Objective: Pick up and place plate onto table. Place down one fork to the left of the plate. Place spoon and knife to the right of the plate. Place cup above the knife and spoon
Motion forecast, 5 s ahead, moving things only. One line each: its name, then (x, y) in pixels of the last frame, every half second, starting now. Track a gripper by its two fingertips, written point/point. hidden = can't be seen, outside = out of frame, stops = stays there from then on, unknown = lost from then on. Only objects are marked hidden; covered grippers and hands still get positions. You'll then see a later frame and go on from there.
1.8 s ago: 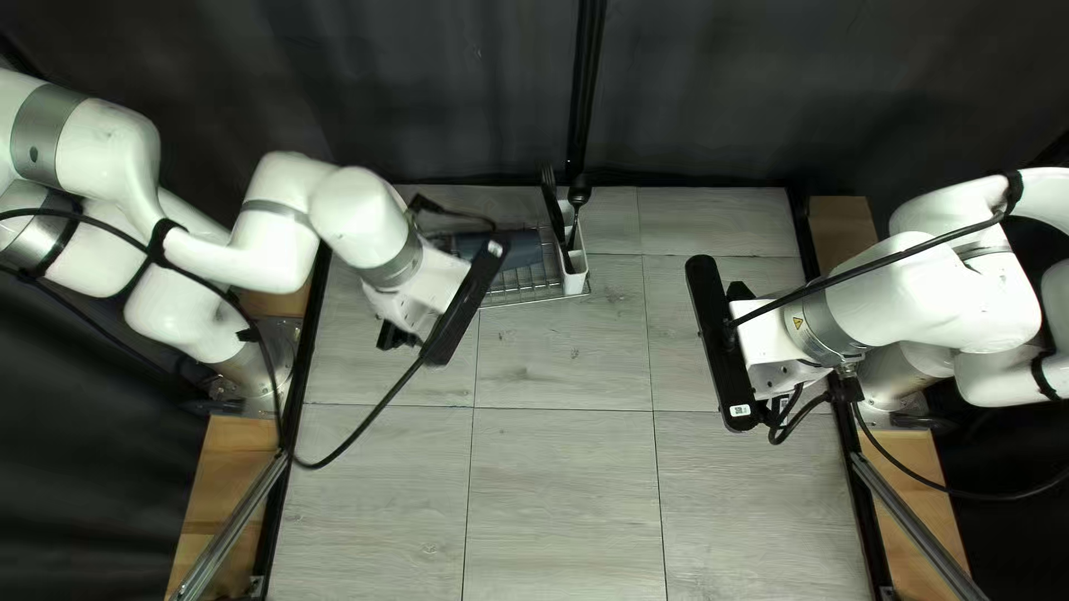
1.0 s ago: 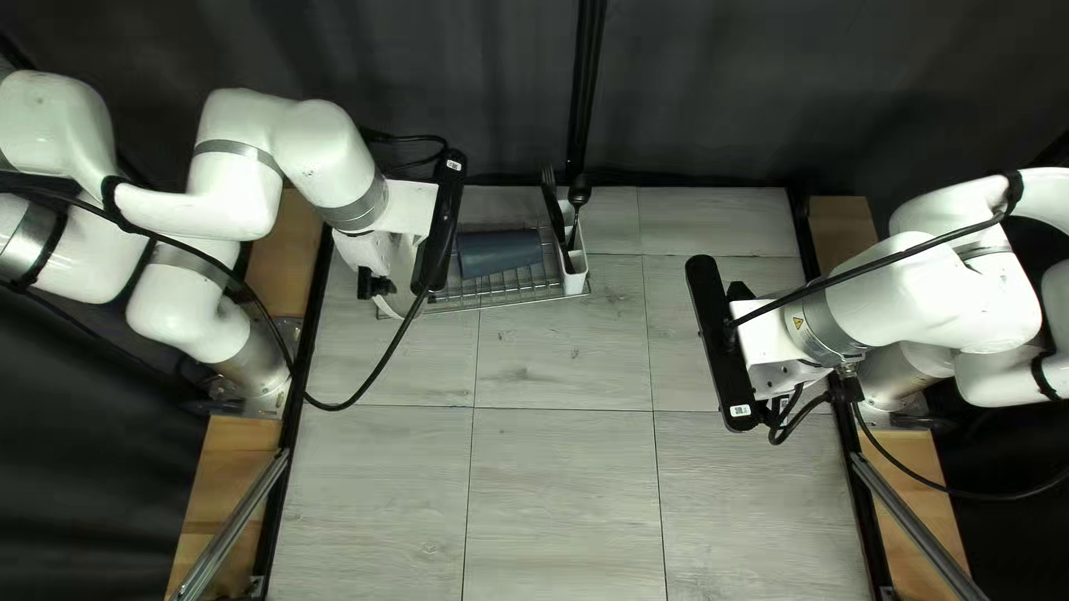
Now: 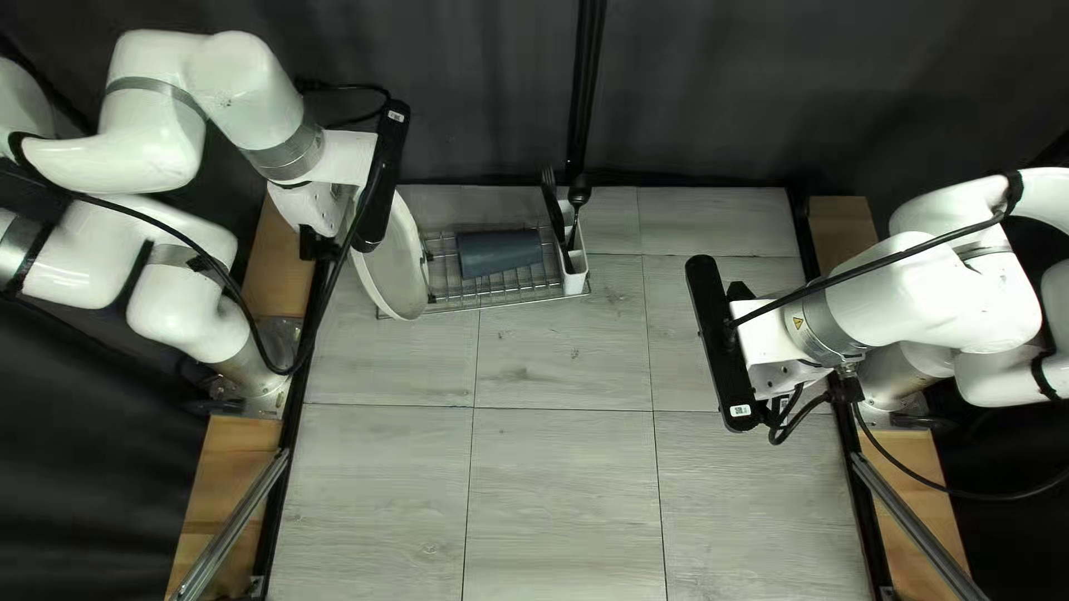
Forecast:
robot's right gripper: (730, 402)/(711, 332) (725, 352)/(706, 286) (674, 234)/(661, 178) (632, 212)/(620, 164) (582, 200)/(574, 156) (557, 207)/(549, 166) (553, 201)/(553, 201) (580, 187)/(580, 187) (585, 213)/(576, 161) (555, 208)/(555, 208) (557, 213)/(557, 213)

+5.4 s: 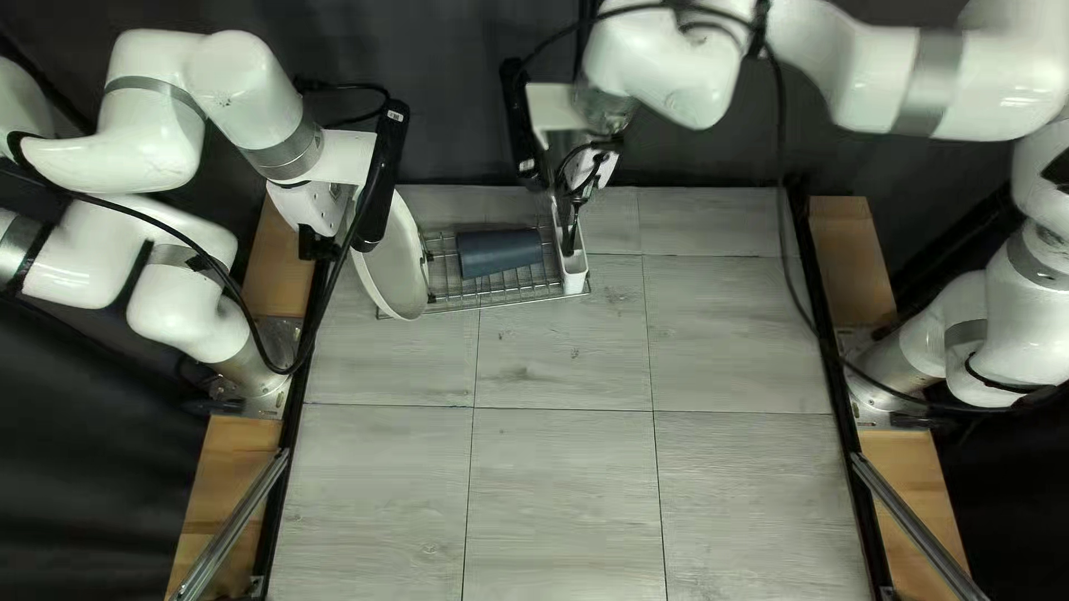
black knife: (571, 205) (574, 203) (575, 202) (575, 202) (577, 201) (583, 193) (590, 209) (596, 233) (593, 249) stops
black spoon: (568, 214) (561, 215) (560, 215) (560, 215) (560, 215) (558, 227) (559, 238) (560, 247) hidden hidden hidden
robot's right gripper: (568, 188)/(568, 188) (625, 166)/(622, 136) (613, 195)/(603, 141) (588, 180)/(575, 132) (571, 163)/(571, 163) (584, 166)/(584, 166) (611, 177)/(593, 126) (618, 222)/(601, 168) (614, 256)/(601, 201) (597, 242)/(597, 242) (602, 231)/(602, 231)

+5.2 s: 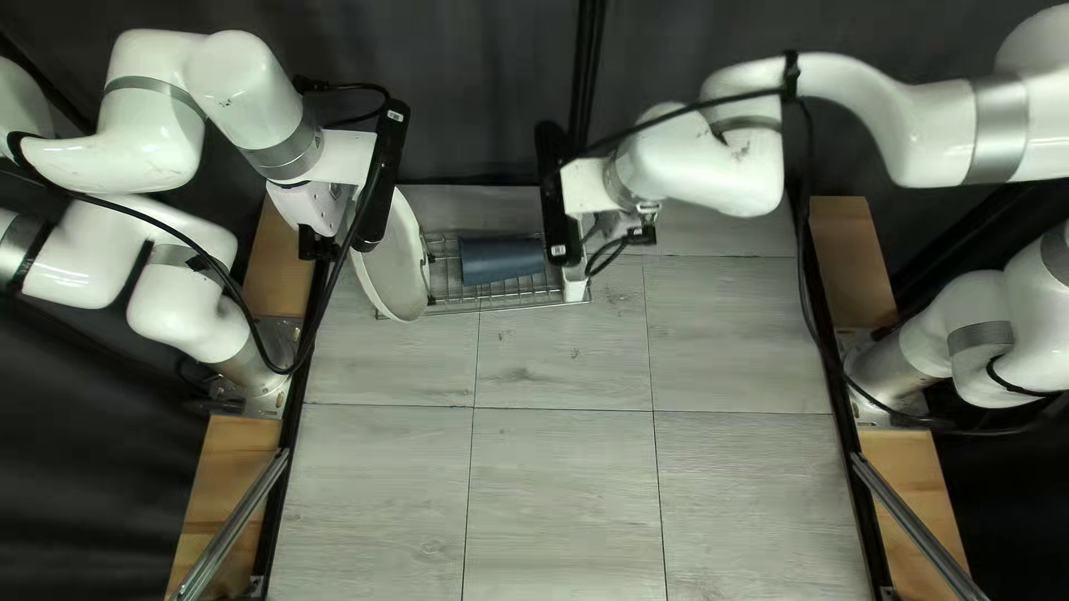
black knife: (588, 247) (624, 205) (673, 284) (679, 334) (690, 377) (693, 407) (689, 429) (685, 434) (676, 433) stops
robot's right gripper: (604, 216)/(604, 216) (640, 181)/(640, 181) (679, 259)/(679, 259) (690, 285)/(690, 285) (704, 327)/(704, 327) (700, 362)/(700, 362) (695, 377)/(695, 377) (696, 384)/(686, 375) (695, 375)/(672, 348) (688, 355)/(677, 314) (656, 327)/(659, 272)

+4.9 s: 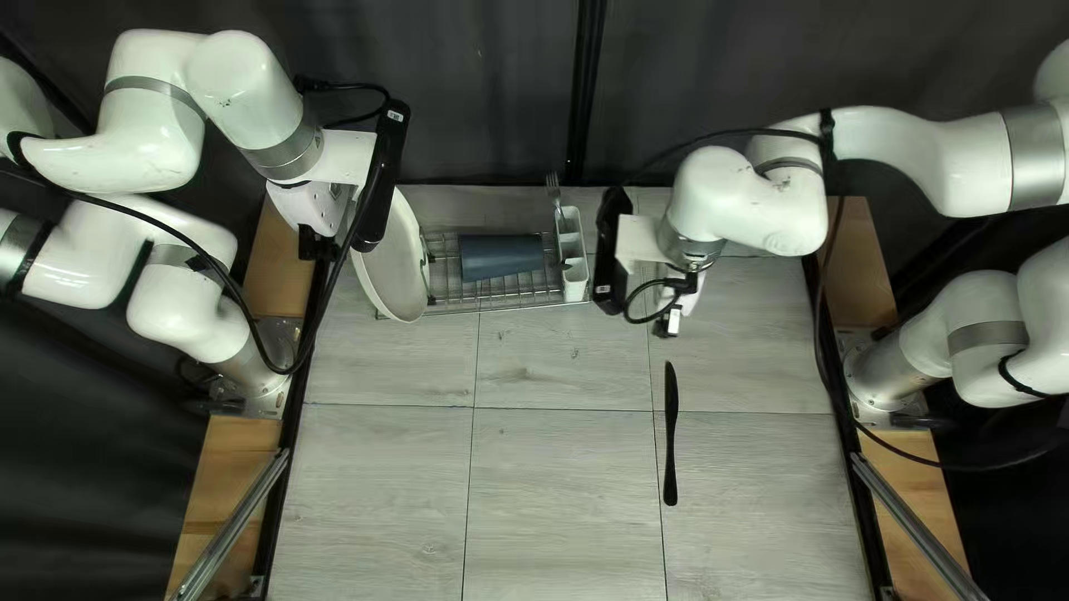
black spoon: (563, 259) (563, 259) hidden hidden hidden (616, 277) (608, 298) (593, 328) (590, 337) stops
robot's left gripper: (349, 195)/(333, 255) (349, 195)/(333, 255) (349, 195)/(333, 255) (349, 195)/(333, 255) (349, 195)/(333, 255) (349, 195)/(333, 255) (349, 195)/(333, 255) (406, 227)/(387, 287) (490, 268)/(464, 325) (551, 278)/(519, 328) (573, 314)/(567, 322)
robot's right gripper: (663, 329)/(664, 276) (644, 324)/(648, 270) (585, 298)/(586, 243) (554, 275)/(554, 275) (567, 261)/(567, 261) (619, 287)/(619, 287) (622, 308)/(622, 308) (625, 354)/(625, 354) stops

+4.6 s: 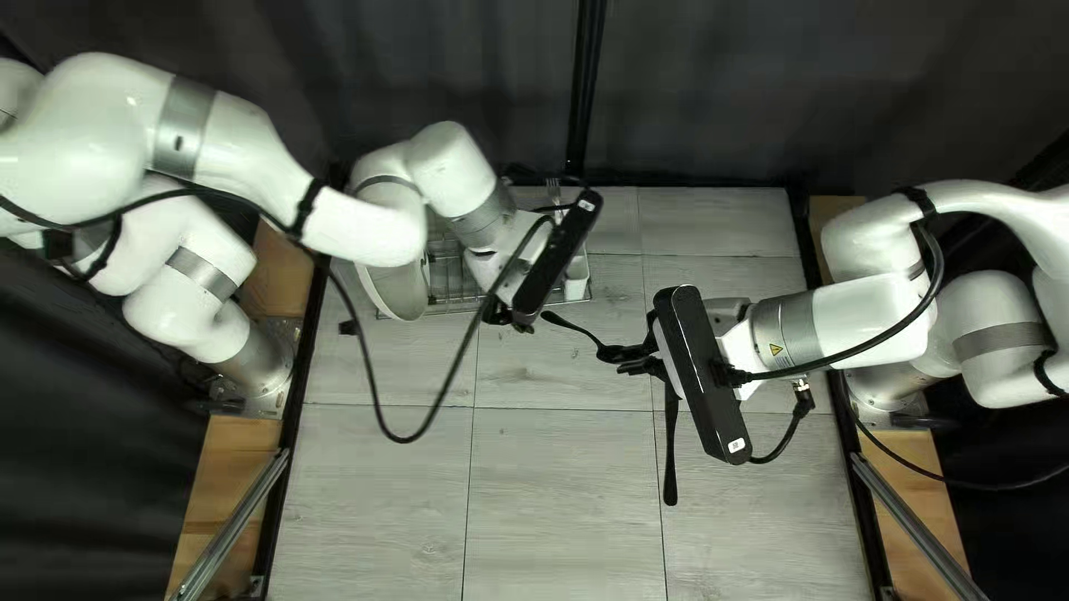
black spoon: (590, 337) (590, 335) (588, 329) (550, 323) (528, 335) (518, 339) (516, 340) (521, 361) (514, 382) (518, 405) (528, 428)
robot's left gripper: (557, 278)/(525, 327) (572, 320)/(572, 320) (569, 321)/(569, 321) (517, 313)/(517, 313) (478, 331)/(478, 331) (468, 337)/(468, 337) (467, 342)/(467, 342) (471, 372)/(471, 372) (480, 399)/(480, 399) (492, 430)/(492, 430) (511, 450)/(511, 450)
robot's right gripper: (623, 358)/(623, 358) (623, 358)/(623, 358) (643, 391)/(620, 323) (643, 391)/(620, 323) (648, 379)/(622, 312) (670, 312)/(636, 252) (705, 220)/(674, 166) (709, 211)/(678, 158) stops

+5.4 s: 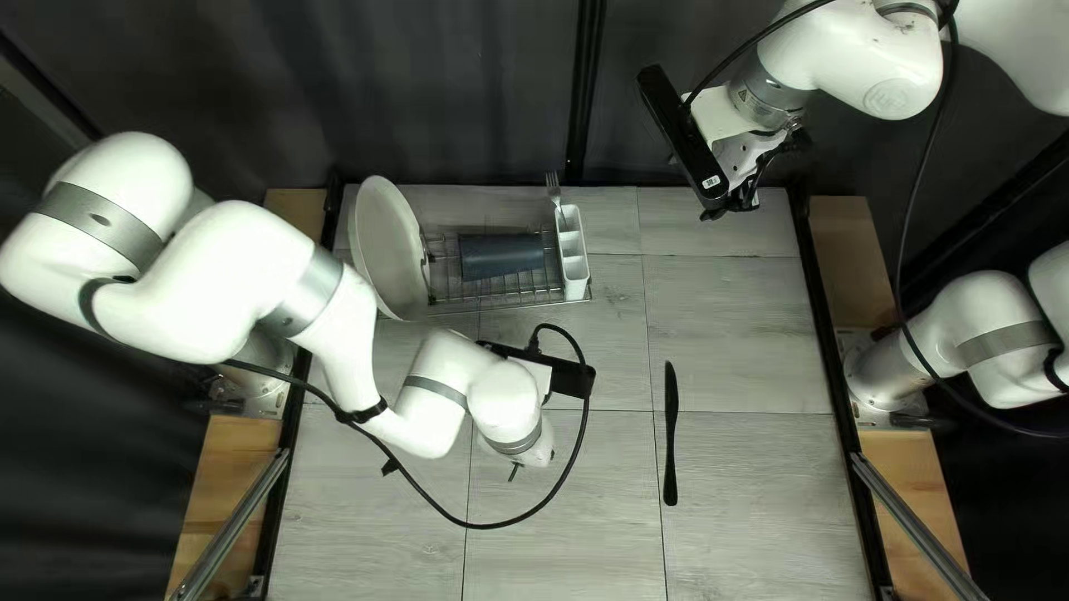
black spoon: (528, 434) (514, 433) (520, 435) (526, 437) (528, 438) (529, 439) (529, 440) (546, 444) (584, 452) (622, 460) (631, 461)
robot's left gripper: (519, 456)/(519, 456) (483, 452)/(537, 459) (473, 441)/(528, 454) (462, 433)/(515, 456) (480, 418)/(523, 455) (506, 422)/(544, 454) (527, 438)/(527, 438) (538, 444)/(538, 444) (583, 456)/(583, 456) (622, 452)/(622, 452) (627, 453)/(627, 453)

